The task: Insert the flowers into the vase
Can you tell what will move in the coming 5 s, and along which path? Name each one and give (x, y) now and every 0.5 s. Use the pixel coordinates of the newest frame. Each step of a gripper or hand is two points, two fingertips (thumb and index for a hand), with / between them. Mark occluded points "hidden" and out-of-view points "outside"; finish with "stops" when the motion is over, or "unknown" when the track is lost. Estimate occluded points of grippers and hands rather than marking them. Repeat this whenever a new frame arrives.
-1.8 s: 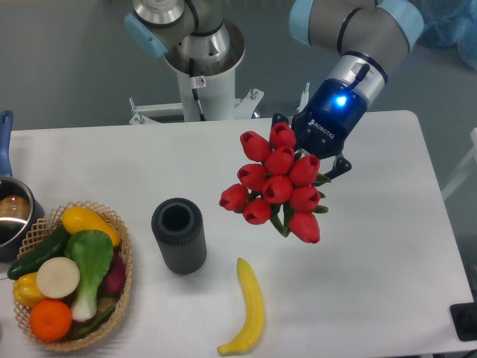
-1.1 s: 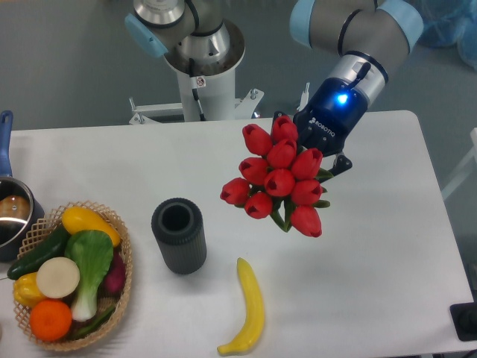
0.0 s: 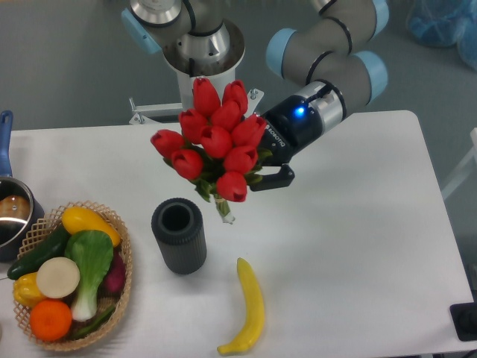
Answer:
red tulip bouquet: (213, 147) (189, 145) (174, 143) (171, 139) (170, 143) (170, 148) (169, 152) (168, 156) (167, 163) (171, 172) (176, 180)
gripper: (218, 187)/(204, 170) (185, 186)/(173, 168) (174, 182)/(163, 165) (170, 178)/(159, 160) (170, 181)/(159, 164) (170, 187)/(159, 170) (170, 188)/(159, 171) (167, 191)/(157, 174) (166, 195)/(155, 177) (168, 201)/(158, 184) (176, 208)/(166, 191)

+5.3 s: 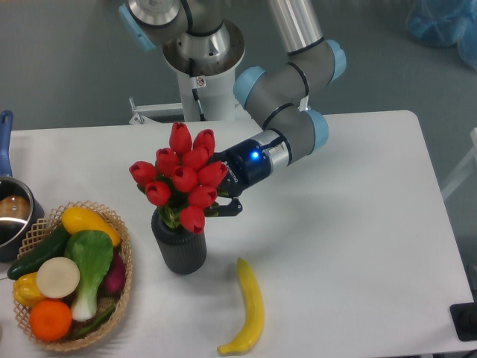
red tulip bouquet: (180, 186) (183, 189) (185, 190) (186, 192) (183, 197) (181, 200) (179, 202) (178, 204) (182, 208) (182, 204) (184, 208)
gripper: (178, 213)/(168, 196) (180, 216)/(170, 200) (183, 216)/(173, 200) (184, 218)/(173, 201) (182, 220)/(171, 204) (180, 222)/(170, 206) (180, 225)/(170, 209) (181, 226)/(169, 209) (187, 231)/(168, 204) (192, 234)/(168, 199) (199, 235)/(170, 194)

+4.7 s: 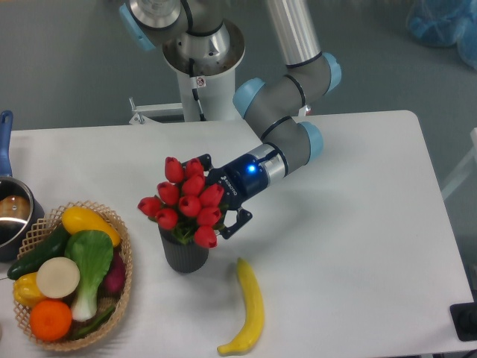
red tulip bouquet: (185, 208) (184, 208) (184, 204) (191, 199) (191, 199) (184, 205) (181, 209) (179, 212) (179, 213) (179, 214) (182, 197)
dark grey ribbed vase: (183, 235) (185, 236) (187, 236) (190, 238) (191, 239) (189, 239) (190, 239) (190, 239) (190, 239) (190, 238) (194, 221)
human hand: outside outside outside outside outside outside outside outside (170, 304)/(206, 274) (171, 271)/(217, 247) (173, 242)/(221, 223)
gripper: (197, 236)/(169, 195) (199, 235)/(170, 194) (201, 231)/(171, 191) (216, 224)/(183, 185) (209, 224)/(177, 185) (202, 231)/(172, 192) (197, 236)/(168, 198) (208, 234)/(178, 197) (225, 229)/(195, 196) (272, 211)/(237, 184) (328, 175)/(289, 156)

